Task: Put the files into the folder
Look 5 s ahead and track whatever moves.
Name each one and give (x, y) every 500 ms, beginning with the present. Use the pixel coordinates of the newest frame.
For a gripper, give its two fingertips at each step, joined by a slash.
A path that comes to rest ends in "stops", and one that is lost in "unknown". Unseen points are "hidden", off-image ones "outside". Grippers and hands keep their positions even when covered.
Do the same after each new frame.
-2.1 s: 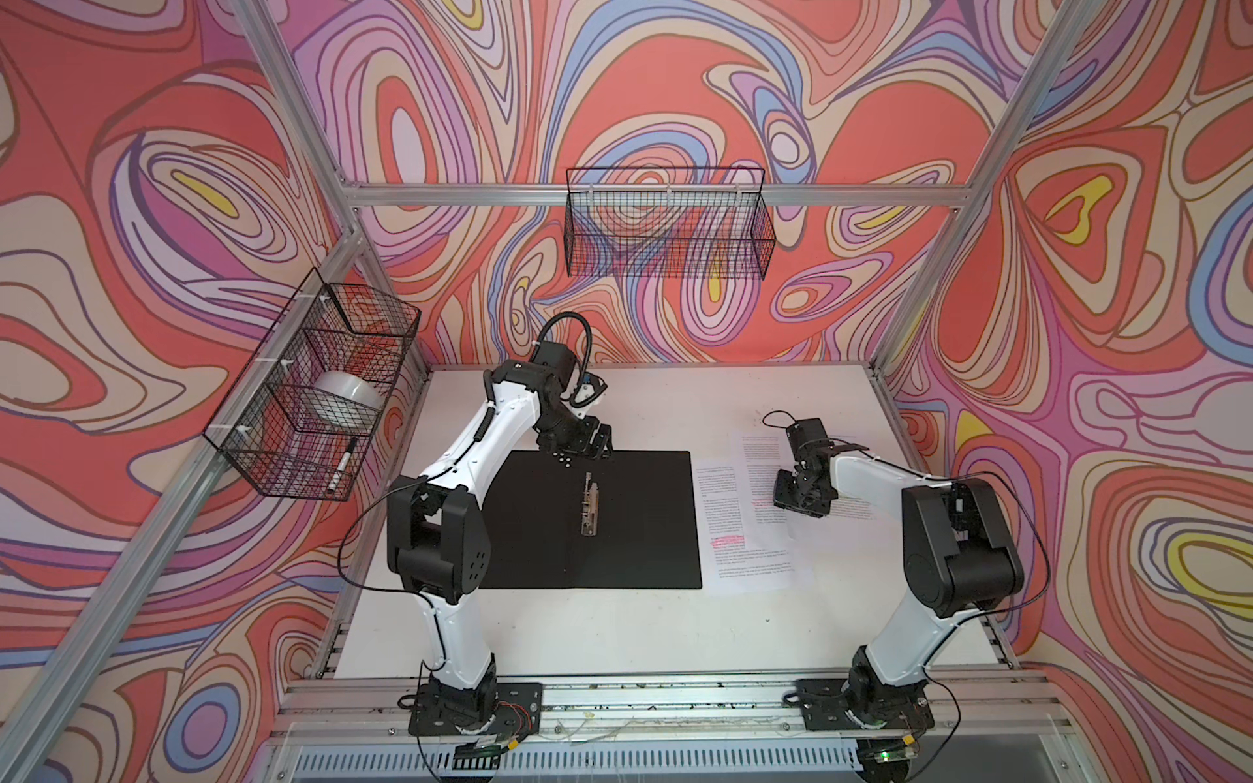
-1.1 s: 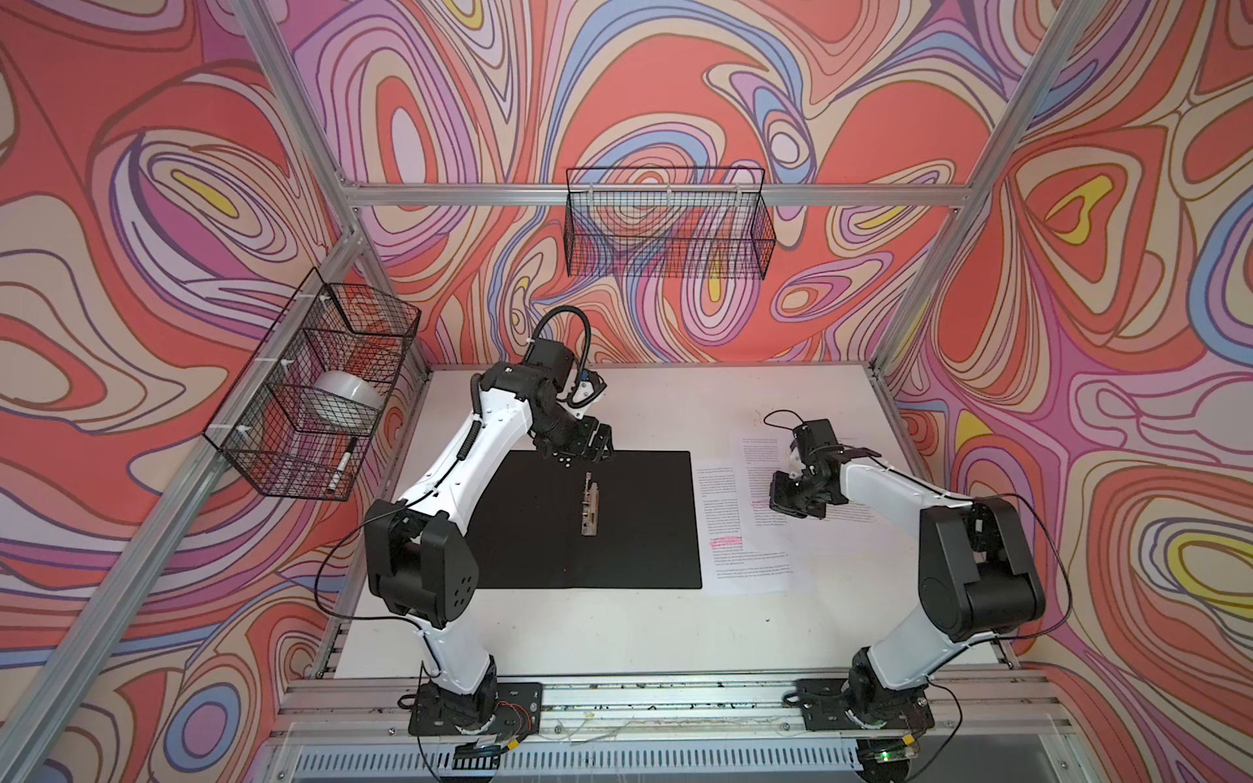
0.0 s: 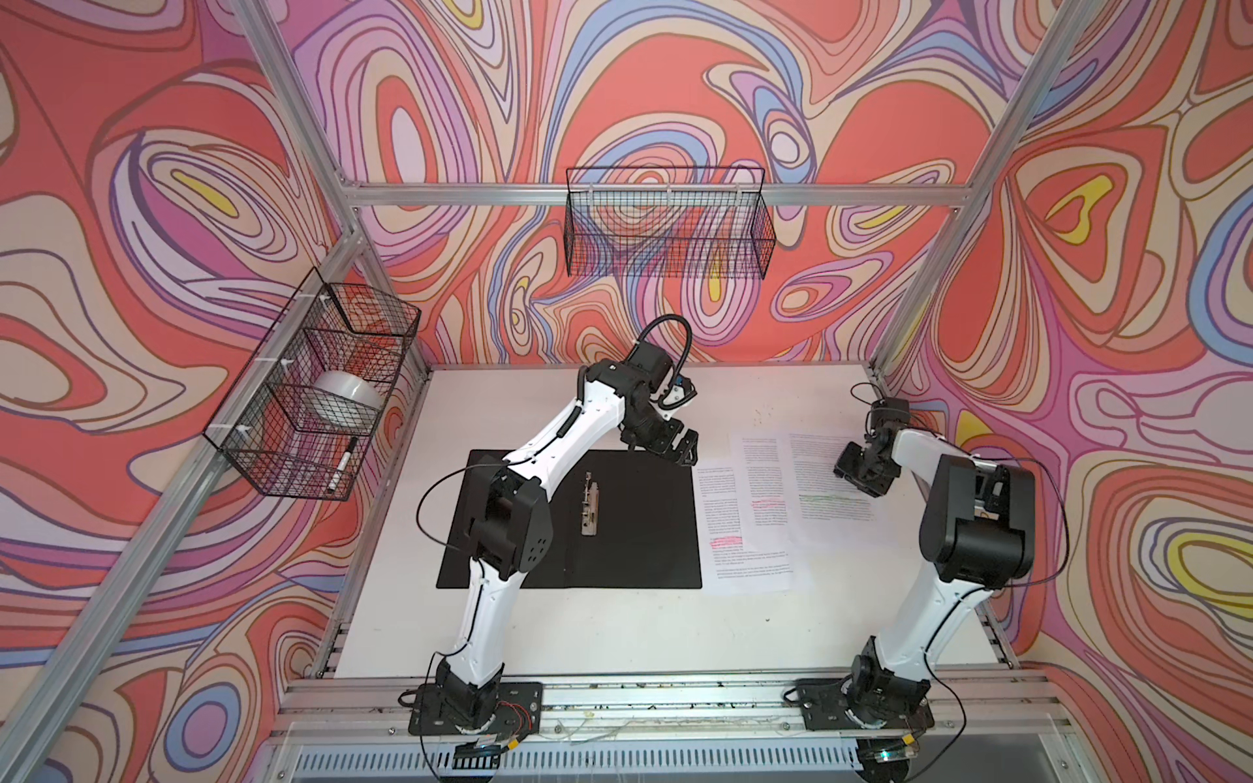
printed sheet with green highlight: (834, 489) (818, 492) (779, 503) (779, 503) (779, 503) (776, 503) (768, 502) (765, 497) (764, 491) (767, 486) (740, 478)
printed sheet with pink highlight: (791, 495) (781, 497) (744, 505) stops
robot's left gripper: (656, 447)/(695, 463) (675, 446)/(714, 460) (682, 469)/(721, 477) (699, 491)/(738, 501) (705, 502)/(744, 510) (705, 503)/(744, 510) (707, 502)/(746, 509) (707, 502)/(746, 509) (711, 506)/(749, 511) (714, 503)/(752, 509) (638, 394)/(677, 397)
robot's right gripper: (838, 475)/(858, 487) (817, 470)/(835, 481) (780, 478)/(799, 488) (812, 488)/(832, 501) (815, 499)/(834, 514) (820, 527)/(842, 544) (810, 528)/(828, 547) (801, 519)/(812, 535) (796, 521)/(806, 536) (798, 521)/(798, 522) (779, 465)/(780, 465)

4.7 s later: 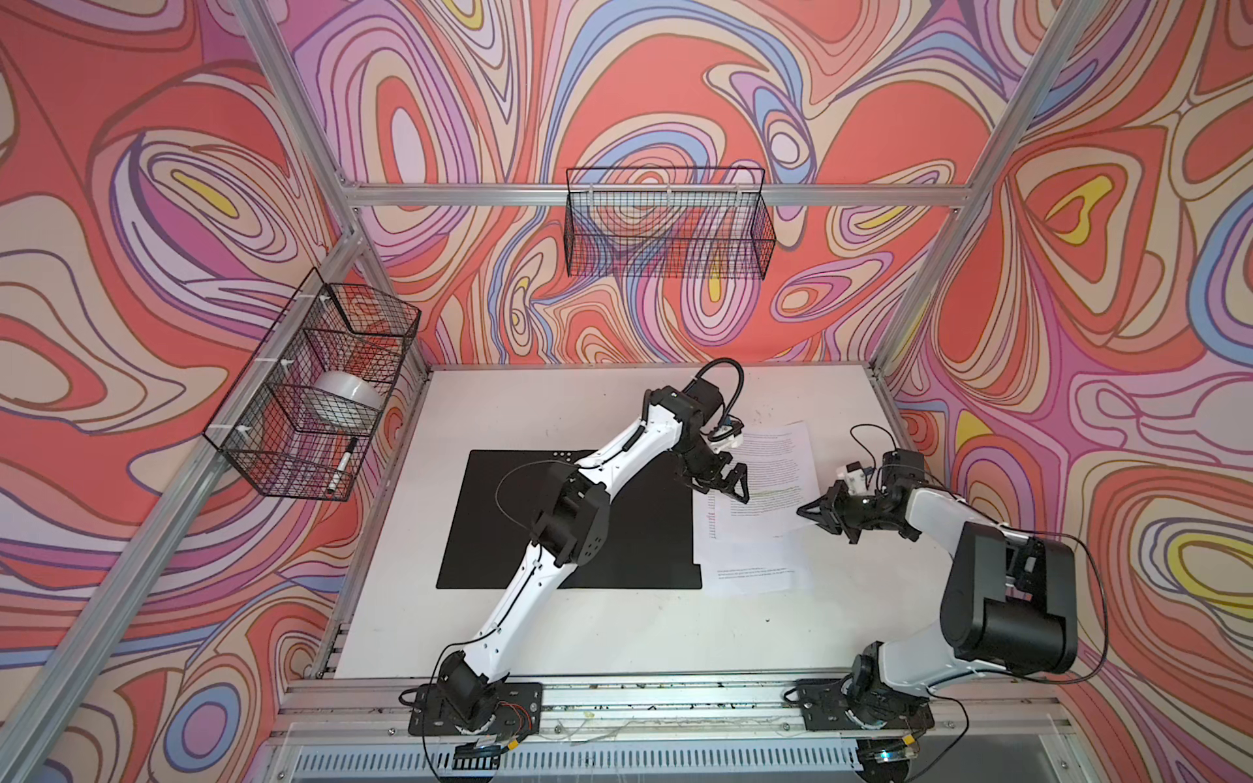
printed sheet with green highlight: (769, 484) (725, 475) (678, 464) (652, 482) (657, 507) (662, 506) (651, 510) (641, 513) stops
robot's left gripper: (708, 490)/(745, 498) (600, 367)/(641, 368) (561, 368)/(600, 359) (564, 369)/(602, 358) (567, 373)/(604, 363) (569, 376)/(606, 364) (571, 377)/(607, 364) stops
robot's right gripper: (799, 510)/(799, 511) (740, 451)/(741, 451) (675, 450)/(676, 451) (691, 493)/(691, 494) (708, 496)/(708, 497) (702, 514)/(702, 514) (682, 535)/(683, 536) (673, 546)/(674, 546) (669, 551)/(670, 551) (670, 558)/(685, 568) (678, 553)/(700, 564)

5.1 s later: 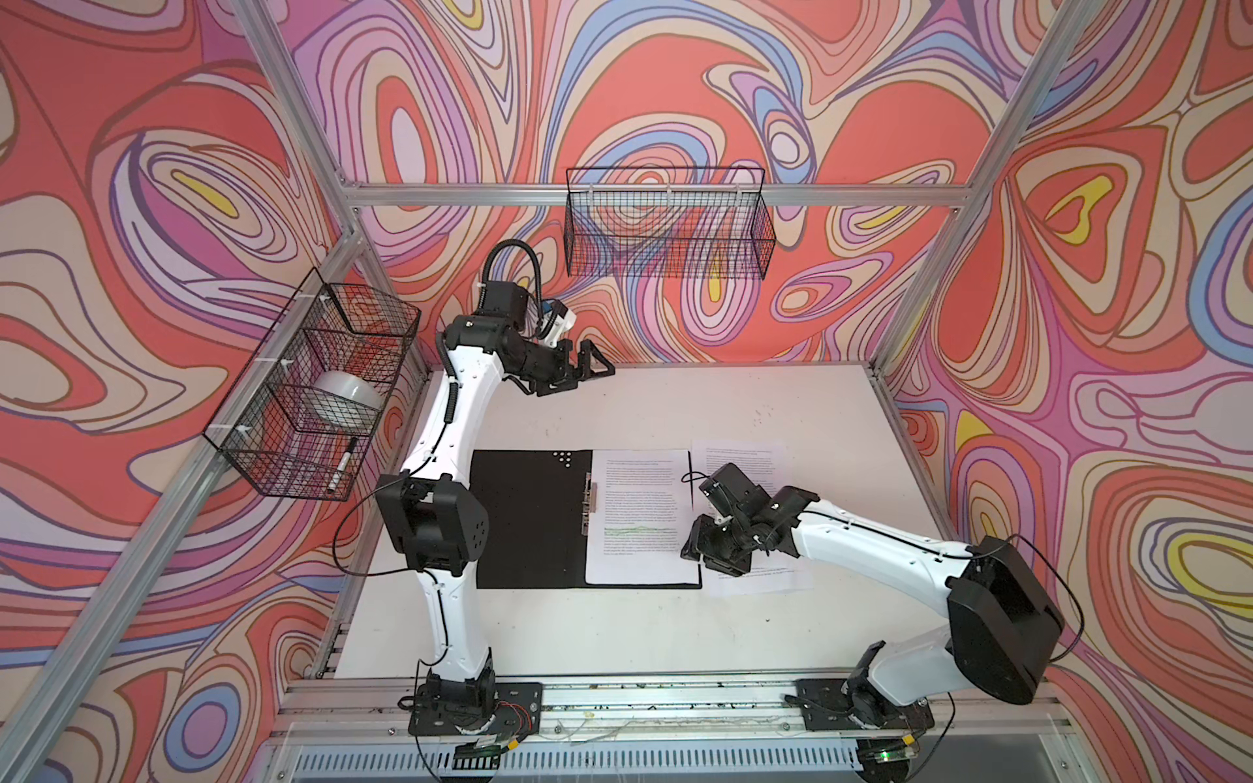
robot's left gripper: (579, 385)/(613, 372) (660, 436)/(698, 438) (700, 498)/(740, 506) (712, 509)/(752, 519) (730, 517)/(769, 525) (725, 515)/(764, 528) (720, 517)/(759, 530) (727, 520)/(766, 531) stops
robot's right gripper: (682, 554)/(706, 564) (755, 495)/(776, 510) (794, 492)/(813, 508) (800, 506)/(818, 523) (803, 506)/(820, 524) (798, 503)/(815, 521) (793, 499)/(808, 515) (787, 496)/(802, 511) (781, 506)/(798, 520) (791, 518)/(803, 527) (798, 522)/(801, 524)

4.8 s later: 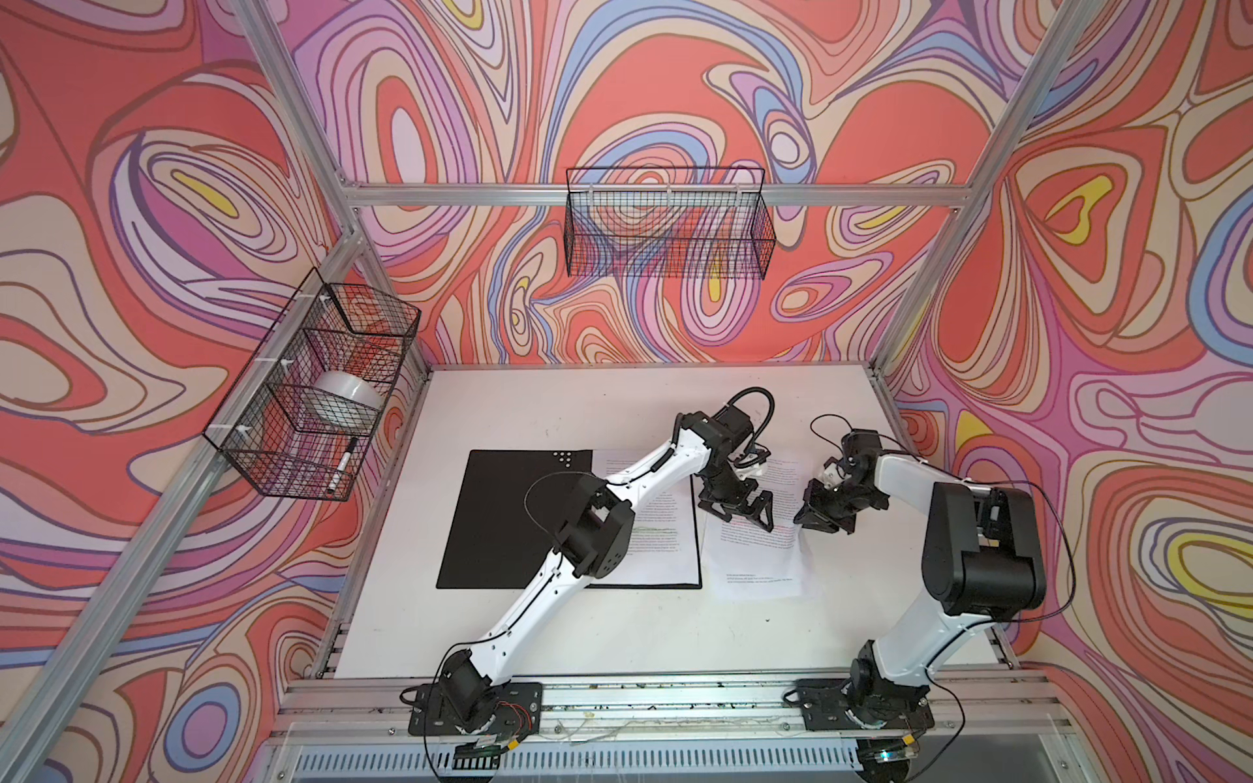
printed sheet with pink highlight: (754, 509) (761, 504) (768, 497) (769, 484) (771, 470) (749, 453) (684, 465) (660, 490) (642, 514) stops
robot's left gripper: (732, 521)/(770, 530) (721, 495)/(759, 504) (693, 432)/(731, 437) (692, 437)/(730, 440) (681, 427)/(720, 430) (629, 377)/(668, 376) (604, 367)/(643, 362) (604, 372)/(642, 366) stops
robot's right gripper: (795, 521)/(802, 525) (801, 518)/(802, 518) (804, 500)/(806, 501) (801, 501)/(802, 502) (800, 478)/(801, 479) (759, 442)/(759, 442) (716, 454)/(717, 454) (677, 495)/(677, 496) (676, 506)/(677, 507) (668, 510)/(679, 516) (675, 506)/(689, 512)

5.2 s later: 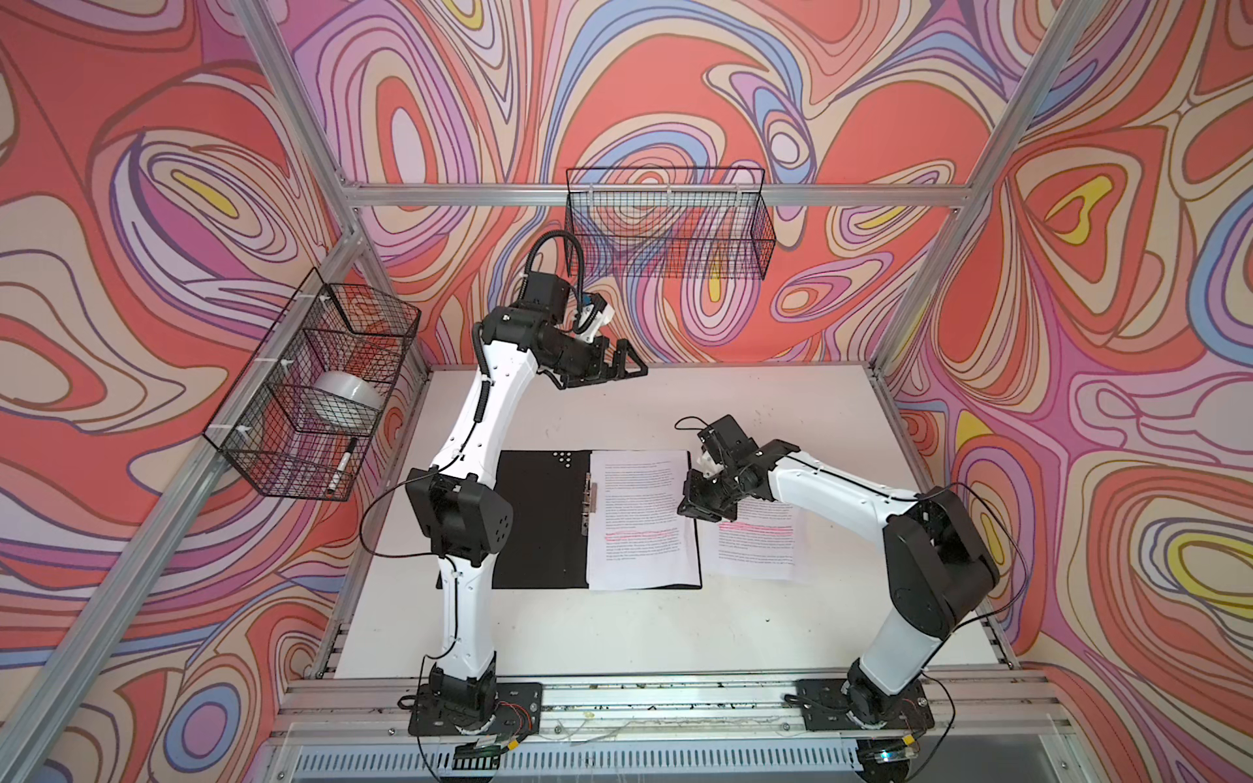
printed sheet with pink highlight: (754, 515) (754, 515) (754, 515) (754, 515) (754, 515) (754, 515) (755, 514) (759, 508) (763, 483) (748, 448) (677, 452)
robot's left gripper: (608, 378)/(645, 371) (605, 397)/(642, 391) (604, 399)/(641, 393) (603, 402)/(641, 397) (622, 420)/(659, 419) (630, 425)/(667, 428) (630, 425)/(667, 428) (629, 425)/(667, 427) (619, 407)/(659, 410) (596, 391)/(637, 391) (567, 383)/(608, 378)
robot's right gripper: (679, 511)/(684, 513) (677, 532)/(681, 534) (674, 528)/(682, 531) (737, 483)/(758, 490) (783, 514)/(810, 524) (781, 529)/(807, 539) (786, 531)/(806, 538) (797, 530)/(801, 531) (791, 487)/(794, 488) (757, 441)/(760, 441) (696, 432)/(698, 433)

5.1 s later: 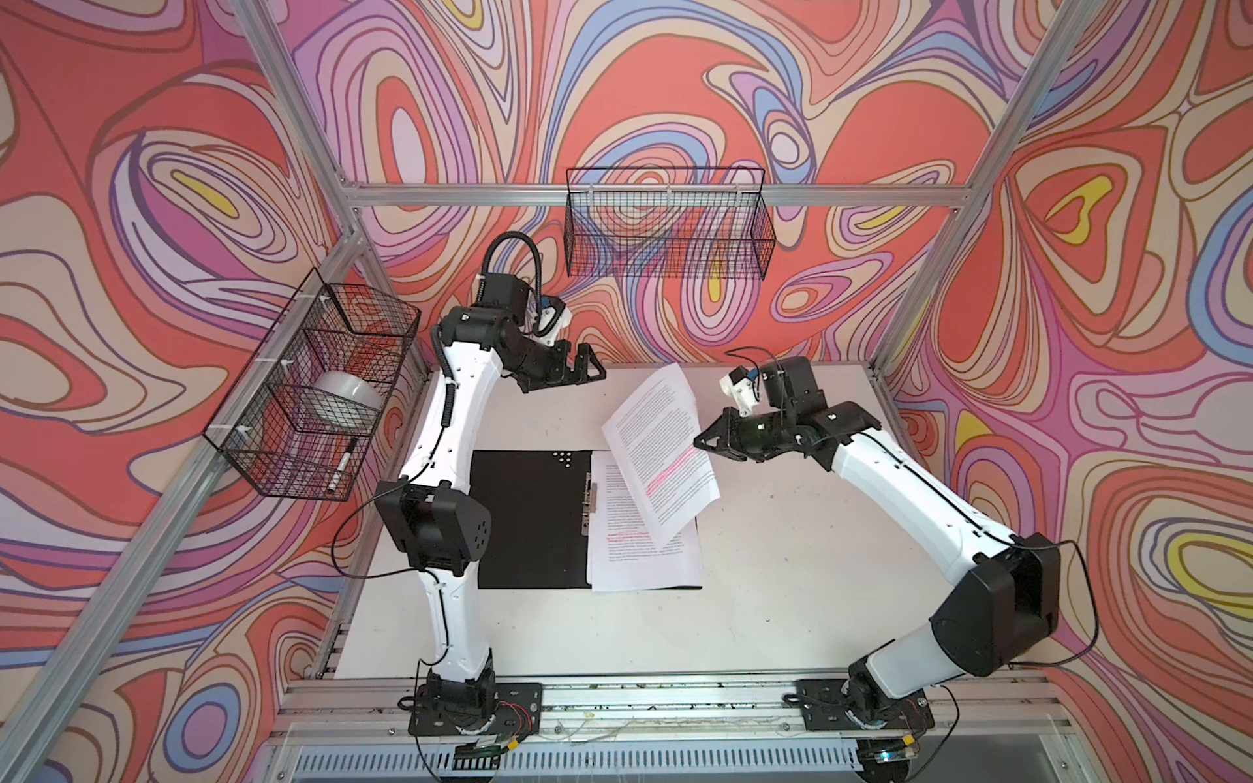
printed sheet with pink highlight: (660, 454) (652, 501) (655, 521) stops
robot's left gripper: (564, 381)/(604, 376) (566, 383)/(606, 377) (569, 383)/(609, 376) (572, 388)/(610, 380) (562, 439)/(602, 427) (549, 473)/(591, 459) (548, 489)/(590, 470) (551, 500)/(592, 480) (552, 471)/(593, 454) (545, 459)/(585, 441) (548, 462)/(587, 443)
robot's right gripper: (694, 443)/(696, 444) (677, 491)/(679, 492) (679, 511)/(691, 514) (679, 523)/(687, 524) (691, 549)/(695, 550) (681, 555)/(686, 556) (672, 547)/(679, 549) (706, 480)/(715, 484) (659, 568)/(666, 567) (645, 616)/(652, 614) (621, 602)/(628, 600)

